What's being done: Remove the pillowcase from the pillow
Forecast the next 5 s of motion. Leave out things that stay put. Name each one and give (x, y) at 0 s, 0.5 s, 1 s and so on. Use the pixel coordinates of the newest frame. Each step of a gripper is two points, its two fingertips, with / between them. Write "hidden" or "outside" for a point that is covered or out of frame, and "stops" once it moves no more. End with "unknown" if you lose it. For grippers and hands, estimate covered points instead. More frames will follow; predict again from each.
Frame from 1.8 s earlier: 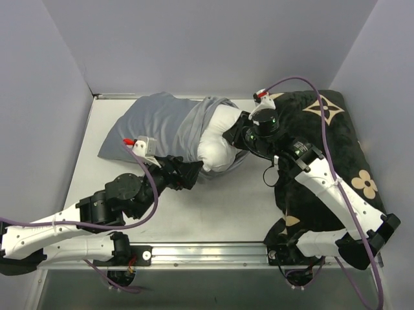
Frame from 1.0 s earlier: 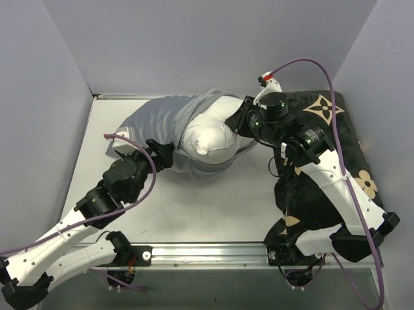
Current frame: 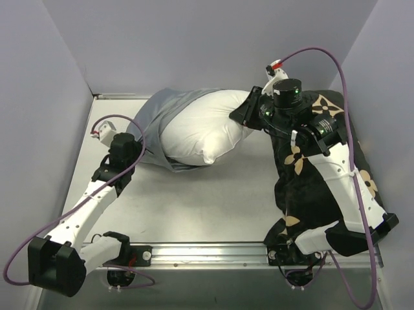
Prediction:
white pillow: (195, 127) (199, 127) (146, 167) (161, 166) (170, 163) (174, 162) (178, 163) (185, 164) (201, 170) (203, 170) (199, 167)
gray pillowcase: (159, 127) (152, 131) (127, 118) (128, 123) (128, 128) (128, 131) (131, 130) (139, 135) (157, 147) (155, 145) (148, 159)
robot's left gripper: (138, 145)/(138, 145) (122, 131)/(122, 131) (99, 143)/(99, 143) (130, 162)/(130, 162) (147, 169)/(147, 169) (150, 170)/(150, 170) (151, 173)/(151, 173) (153, 168)/(153, 167) (162, 114)/(185, 112) (198, 131)/(210, 136) (150, 120)/(150, 120)
robot's right gripper: (231, 115)/(232, 115) (242, 107)/(243, 108) (282, 85)/(282, 85) (202, 169)/(221, 170) (188, 176)/(208, 175) (205, 197)/(223, 197) (192, 210)/(206, 210) (207, 197)/(208, 197) (227, 210)/(228, 210) (227, 212)/(228, 212) (240, 193)/(241, 194)

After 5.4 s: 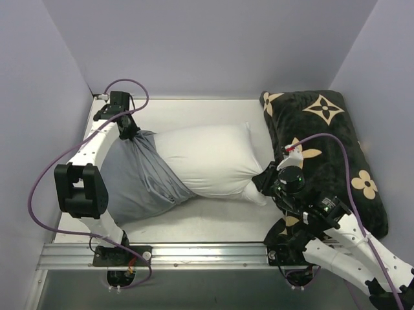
white pillow: (193, 163) (194, 160) (195, 155) (200, 141) (204, 130) (171, 152) (172, 161) (187, 159) (197, 152) (199, 149) (197, 160)
gray pillowcase: (140, 178) (142, 182) (140, 179) (145, 173) (139, 161) (103, 155) (102, 155) (115, 157) (129, 158) (133, 160) (129, 159)
robot's left gripper: (132, 135)/(132, 135) (131, 122)/(154, 117) (137, 168)/(160, 160) (142, 161)/(142, 161) (115, 142)/(115, 142) (85, 149)/(85, 149) (128, 158)/(128, 158) (140, 159)/(140, 159) (129, 157)/(129, 157) (114, 154)/(114, 154) (113, 144)/(133, 135)
robot's right gripper: (254, 179)/(256, 179) (252, 167)/(253, 167) (249, 155)/(250, 155) (253, 134)/(254, 134) (274, 111)/(275, 112) (304, 100)/(304, 100) (204, 145)/(223, 139) (166, 168)/(180, 150) (185, 149)/(186, 148) (203, 136)/(203, 135) (220, 116)/(220, 116)

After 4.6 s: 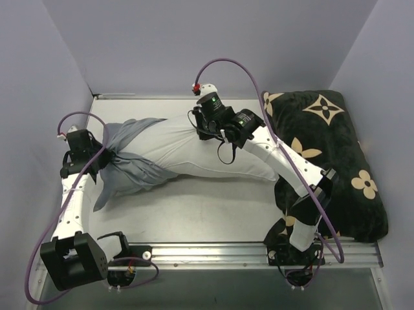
white pillow: (199, 149) (197, 163) (196, 162) (196, 155) (195, 144) (205, 154) (207, 157) (206, 158) (211, 163) (217, 166) (220, 146)
gray pillowcase: (131, 161) (129, 159) (134, 148) (134, 143) (133, 139) (139, 141) (142, 140) (145, 136) (147, 143) (143, 163) (156, 160)
robot's left gripper: (111, 154)/(112, 154) (116, 140)/(137, 131) (120, 176)/(140, 164) (126, 179)/(144, 167) (126, 173)/(145, 162) (132, 148)/(154, 140) (143, 140)/(145, 139) (115, 136)/(115, 136) (121, 132)/(121, 132) (107, 141)/(107, 141) (116, 154)/(116, 154)
robot's right gripper: (200, 130)/(201, 130) (219, 116)/(219, 116) (187, 194)/(198, 172) (187, 189)/(193, 171) (191, 160)/(191, 159) (194, 136)/(195, 135) (198, 143)/(199, 143) (205, 139)/(206, 138) (213, 142)/(214, 141) (232, 144)/(234, 143) (225, 120)/(226, 119)

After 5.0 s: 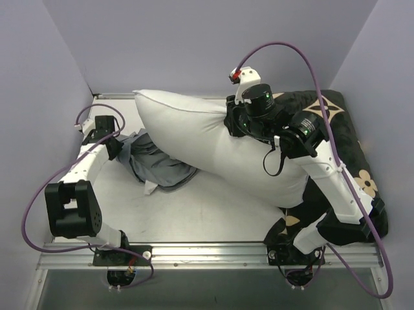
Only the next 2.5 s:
white pillow: (220, 147) (217, 123) (199, 137) (188, 150) (182, 160) (181, 161)
gray pillowcase: (156, 160) (164, 152) (163, 157) (153, 161) (147, 163) (143, 162)
robot's left gripper: (115, 153)/(115, 153) (120, 162)/(120, 162) (130, 162)/(130, 162) (122, 159)/(138, 148) (132, 158)/(152, 152) (151, 170)/(171, 172)
robot's right gripper: (225, 121)/(227, 121) (227, 98)/(229, 97) (201, 123)/(202, 122) (173, 148)/(182, 145) (187, 168)/(208, 163) (238, 176)/(262, 174)

